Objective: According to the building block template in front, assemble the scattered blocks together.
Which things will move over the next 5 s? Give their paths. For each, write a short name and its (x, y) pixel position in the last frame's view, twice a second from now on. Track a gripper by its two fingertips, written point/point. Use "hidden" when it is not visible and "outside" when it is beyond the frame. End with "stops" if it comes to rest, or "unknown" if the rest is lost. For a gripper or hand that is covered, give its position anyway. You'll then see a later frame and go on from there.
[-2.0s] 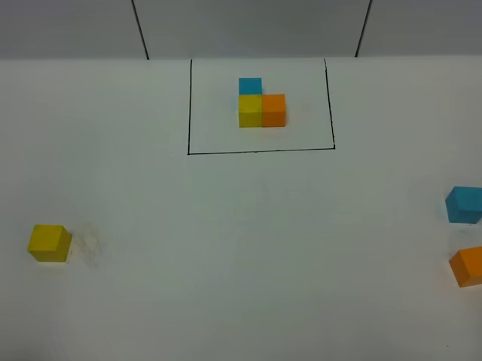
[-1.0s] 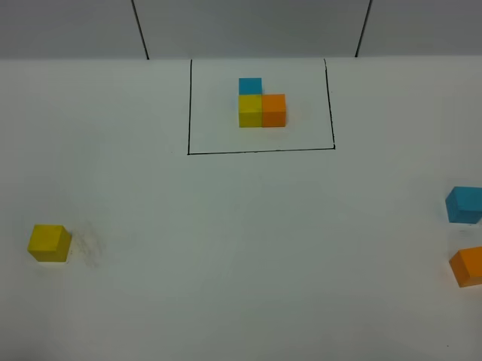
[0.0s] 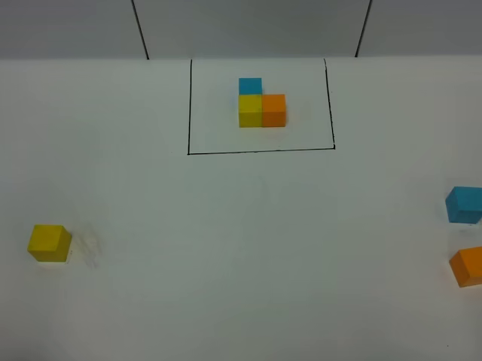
left gripper: outside outside outside outside (37, 243)/(36, 200) (42, 243)/(42, 203) (54, 244)/(54, 206) (60, 248)/(62, 213) (58, 251)/(61, 221) (59, 245)/(63, 222) (72, 227)/(76, 199)

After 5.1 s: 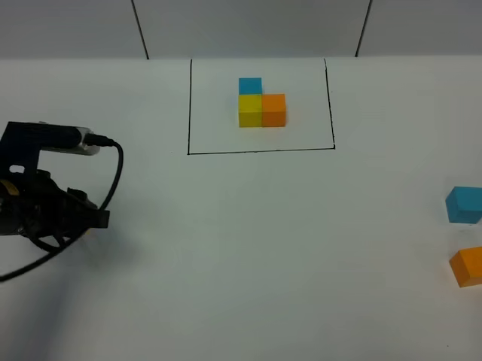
yellow cube: hidden (134, 241) (130, 240) (155, 224) (191, 203) (212, 191) (215, 195) (213, 205) (213, 208) stops
left gripper: (74, 224)/(78, 196) (130, 256)/(129, 218) (142, 263)/(139, 222) (167, 247)/(165, 208) (202, 227)/(200, 189) (222, 215)/(219, 178) (224, 219)/(221, 182) (222, 226)/(218, 190) (221, 227)/(217, 192) stops

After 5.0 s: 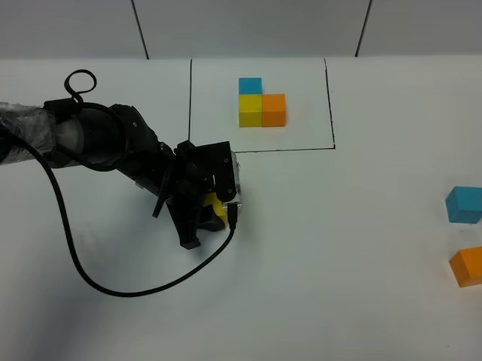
left gripper: (223, 226)/(215, 193) (225, 227)/(210, 182) (231, 218)/(213, 171) (239, 199)/(226, 155) (223, 198)/(230, 169) (197, 177)/(199, 149) (114, 186)/(113, 156) (54, 192)/(51, 161) outside outside outside

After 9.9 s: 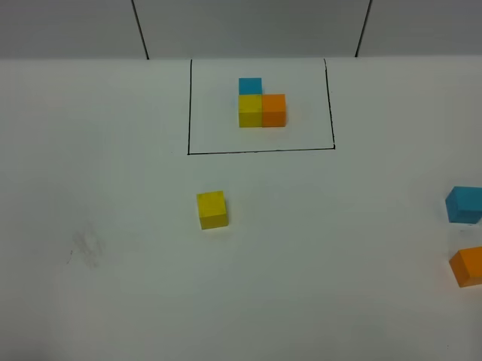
right gripper: outside outside outside outside outside outside (464, 281)/(451, 242) (462, 280)/(449, 243) (458, 280)/(446, 244) (454, 280)/(443, 245) (454, 284)/(443, 250)

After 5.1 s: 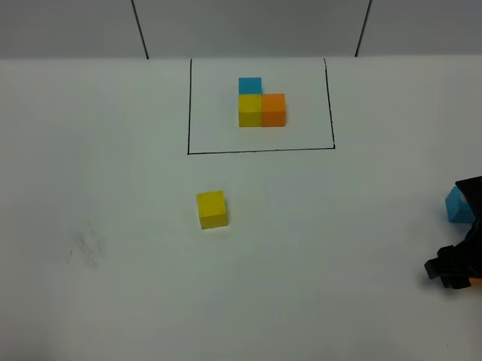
orange cube: (470, 266) hidden hidden (452, 220) (408, 264) (407, 271) (397, 272) (396, 273) (391, 261) (371, 221) (318, 211)
right gripper: (454, 285)/(444, 251) (459, 282)/(453, 250) (454, 250)/(461, 221) (442, 236)/(456, 206) (406, 287)/(409, 246) (405, 294)/(409, 253) (393, 299)/(402, 255) (391, 301)/(401, 256) (386, 289)/(400, 243) (367, 247)/(379, 203) (319, 232)/(323, 193)

